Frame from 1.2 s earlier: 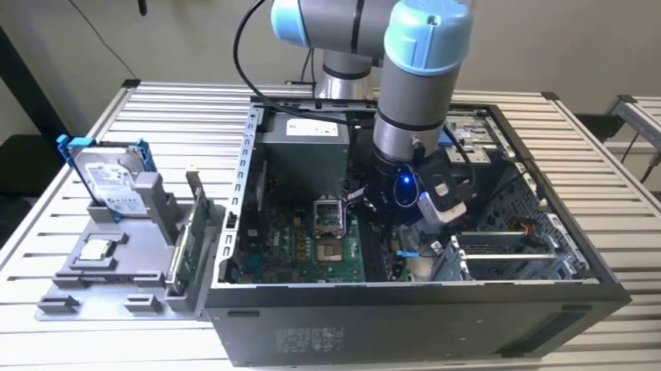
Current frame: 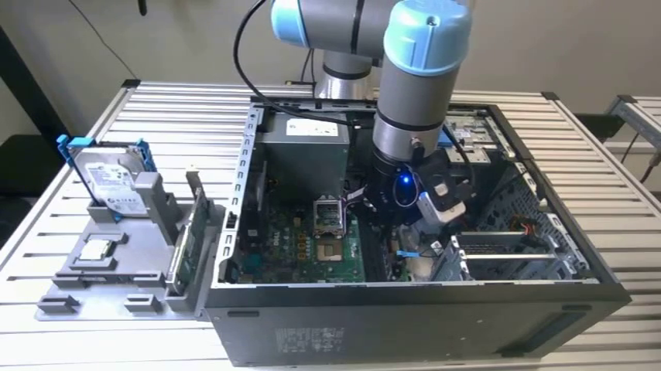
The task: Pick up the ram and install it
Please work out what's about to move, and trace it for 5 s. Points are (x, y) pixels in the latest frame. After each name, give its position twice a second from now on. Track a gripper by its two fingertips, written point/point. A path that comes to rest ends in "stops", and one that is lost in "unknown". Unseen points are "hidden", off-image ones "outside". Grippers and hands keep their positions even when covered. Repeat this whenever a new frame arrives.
gripper: (385, 237)/(383, 237) (385, 237)/(383, 237) (385, 237)/(383, 237) (385, 238)/(382, 238) (385, 238)/(382, 238) (386, 238)/(382, 238) (388, 237)/(380, 237) (390, 228)/(382, 229) (393, 220)/(384, 220) stops

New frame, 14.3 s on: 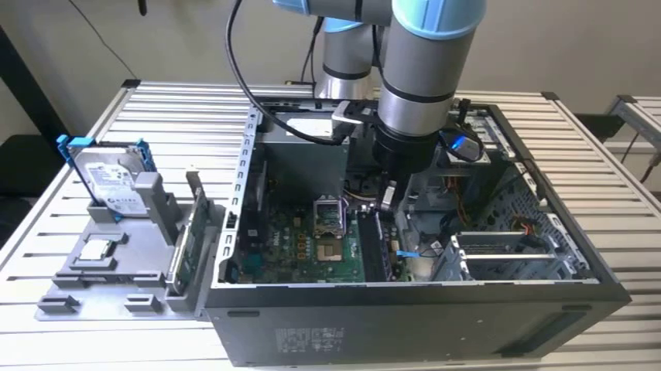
gripper: (387, 217)/(387, 217) (387, 217)/(387, 217) (387, 217)/(387, 217) (387, 218)/(387, 218) (386, 219)/(386, 220) (386, 222)/(386, 222) (385, 226)/(385, 226) (385, 230)/(385, 230) stops

